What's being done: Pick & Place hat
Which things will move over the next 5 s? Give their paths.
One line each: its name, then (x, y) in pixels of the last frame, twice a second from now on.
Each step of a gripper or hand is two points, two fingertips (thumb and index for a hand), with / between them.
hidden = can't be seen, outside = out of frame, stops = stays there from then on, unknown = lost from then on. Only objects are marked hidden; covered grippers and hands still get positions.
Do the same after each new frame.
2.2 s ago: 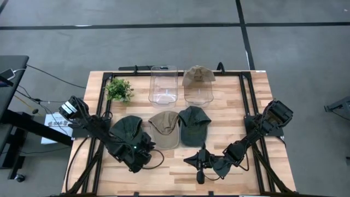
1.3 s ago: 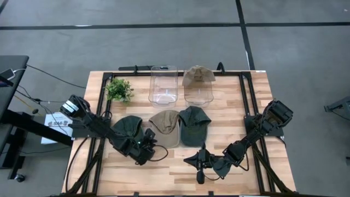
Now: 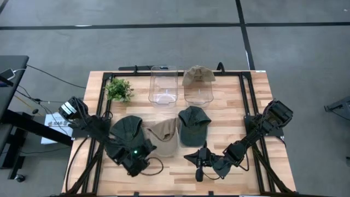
tan baseball cap: (162, 137) (166, 141) (168, 144) (170, 147) (170, 148) (170, 149) (170, 149) (171, 150) (171, 150) (171, 149) (172, 147)
robot's left gripper: (156, 148)/(156, 148) (155, 151)/(154, 151) (154, 154)/(153, 154) (154, 155)/(154, 154) (154, 156)/(154, 155) (154, 156)/(154, 155) (154, 156)/(154, 155) (154, 156)/(154, 155) (154, 156)/(154, 155) (154, 156)/(154, 155) (156, 153)/(155, 152)
robot's right gripper: (184, 157)/(184, 157) (184, 149)/(184, 149) (190, 118)/(190, 118) (185, 120)/(185, 120) (179, 126)/(180, 124) (176, 128)/(178, 125) (176, 133)/(177, 130) (177, 132)/(178, 130) (178, 134)/(180, 132) stops

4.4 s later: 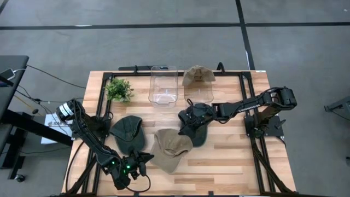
tan baseball cap: (171, 150) (172, 147) (173, 144) (174, 143) (176, 141) (180, 135) (189, 117) (196, 100) (197, 94) (198, 87) (198, 82)
robot's left gripper: (154, 156)/(154, 155) (155, 154)/(155, 154) (157, 151)/(157, 150) (158, 152)/(157, 151) (158, 152)/(157, 153) (158, 156)/(157, 159) (160, 153)/(160, 157) (164, 136)/(165, 139) (163, 128)/(164, 131) (165, 116)/(167, 119) (162, 109)/(163, 112)
robot's right gripper: (179, 134)/(180, 132) (179, 135)/(180, 132) (178, 133)/(179, 131) (179, 131)/(179, 130) (179, 132)/(179, 131) (180, 128)/(180, 128) (193, 112)/(193, 111) (204, 83)/(204, 83) (201, 77)/(201, 77) (198, 76)/(199, 75) (199, 69)/(199, 67)

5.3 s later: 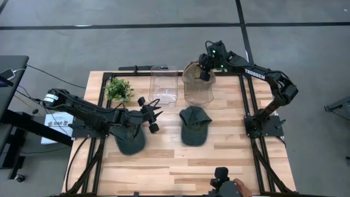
human hand: (232, 189)/(234, 180) (232, 190)/(231, 181) (233, 191)/(232, 182) (237, 193)/(237, 184) (237, 189)/(237, 177) (236, 184)/(235, 173) (238, 187)/(237, 179) (241, 189)/(241, 181) (241, 191)/(241, 182) outside outside
robot's right gripper: (197, 65)/(197, 63) (197, 65)/(198, 63) (197, 67)/(198, 64) (200, 65)/(202, 58) (201, 63)/(203, 58) (200, 61)/(202, 57) (202, 63)/(204, 58) (204, 63)/(206, 59) (204, 63)/(205, 59) (204, 63)/(207, 56) (209, 76)/(212, 70)

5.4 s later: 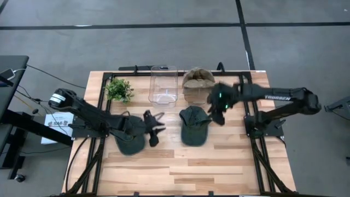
dark green baseball cap: (195, 126) (195, 126) (195, 126) (195, 126) (195, 126) (195, 126) (195, 126) (195, 129) (197, 142) (198, 156) (200, 166)
robot's left gripper: (165, 125)/(166, 128) (169, 137)/(170, 139) (180, 138)/(181, 140) (182, 140)/(183, 141) (181, 137)/(182, 139) (180, 134)/(182, 137) (181, 132)/(183, 135) (182, 133)/(182, 133) (178, 142)/(178, 142) (181, 159)/(181, 159) (181, 162)/(181, 162)
robot's right gripper: (207, 118)/(208, 113) (202, 135)/(203, 131) (204, 152)/(205, 147) (205, 154)/(206, 147) (205, 154)/(206, 147) (205, 155)/(206, 147) (205, 154)/(206, 147) (203, 151)/(205, 144) (201, 143)/(203, 137) (196, 142)/(196, 141) (203, 166)/(203, 166)

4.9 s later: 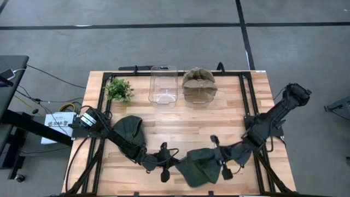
dark green baseball cap: (200, 166) (199, 165) (199, 166) (201, 168) (201, 165) (201, 164) (201, 165) (201, 167) (202, 165) (204, 157) (206, 150)
robot's left gripper: (181, 162)/(181, 163) (181, 163)/(181, 163) (181, 163)/(181, 163) (181, 163)/(181, 163) (182, 159)/(182, 159) (181, 160)/(181, 161) (181, 160)/(181, 161) (181, 163)/(181, 163) (180, 162)/(180, 162) (180, 164)/(179, 168) (171, 159)/(171, 164)
robot's right gripper: (203, 163)/(203, 163) (198, 155)/(198, 155) (201, 158)/(201, 158) (215, 165)/(215, 165) (207, 167)/(207, 167) (220, 148)/(220, 147) (216, 154)/(220, 146) (213, 156)/(217, 148) (211, 157)/(211, 156) (209, 153)/(209, 153) (208, 144)/(208, 143)

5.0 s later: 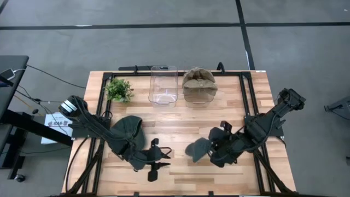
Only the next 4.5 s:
dark green baseball cap: (206, 150) (191, 118) (178, 89) (171, 72) (167, 77) (164, 78) (164, 74) (165, 73) stops
human hand: outside outside outside outside outside (180, 189)/(178, 181) (181, 186)/(180, 177) (181, 184)/(181, 175) (179, 185)/(181, 175) (178, 182)/(183, 175)
robot's left gripper: (171, 159)/(171, 164) (156, 156)/(156, 160) (144, 120)/(144, 124) (140, 106)/(141, 109) (142, 107)/(143, 110) stops
robot's right gripper: (208, 144)/(208, 143) (194, 117)/(194, 117) (183, 79)/(183, 78) (167, 64)/(167, 64) (166, 72)/(167, 71) (160, 71)/(160, 71) (164, 66)/(164, 66) (167, 63)/(167, 63) (164, 62)/(165, 60) (167, 60)/(167, 59)

